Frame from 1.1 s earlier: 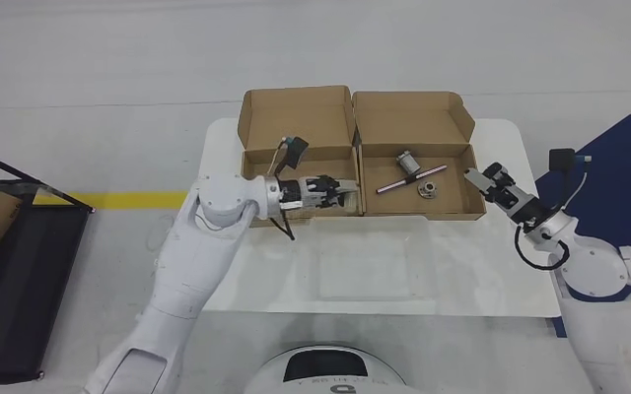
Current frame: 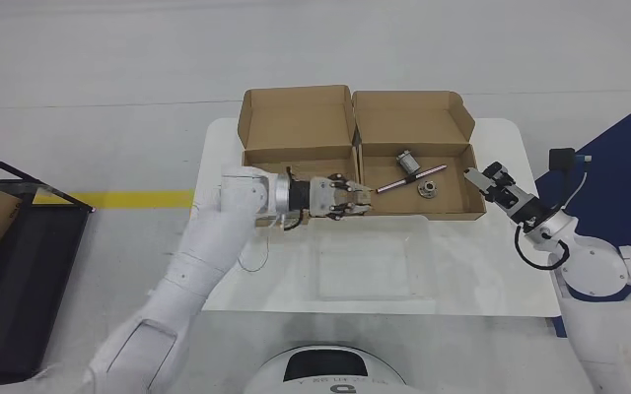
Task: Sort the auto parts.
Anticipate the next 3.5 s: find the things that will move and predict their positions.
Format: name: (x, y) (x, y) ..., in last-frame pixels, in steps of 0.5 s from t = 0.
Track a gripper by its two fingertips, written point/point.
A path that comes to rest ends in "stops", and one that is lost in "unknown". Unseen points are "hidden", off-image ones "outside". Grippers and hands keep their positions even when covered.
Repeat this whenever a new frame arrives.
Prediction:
left gripper: (372, 189)/(371, 207) (380, 183)/(378, 200) (375, 172)/(372, 187) (365, 160)/(361, 168) (367, 152)/(367, 161) (371, 142)/(380, 149) (376, 156)/(392, 168) (320, 168)/(333, 177)

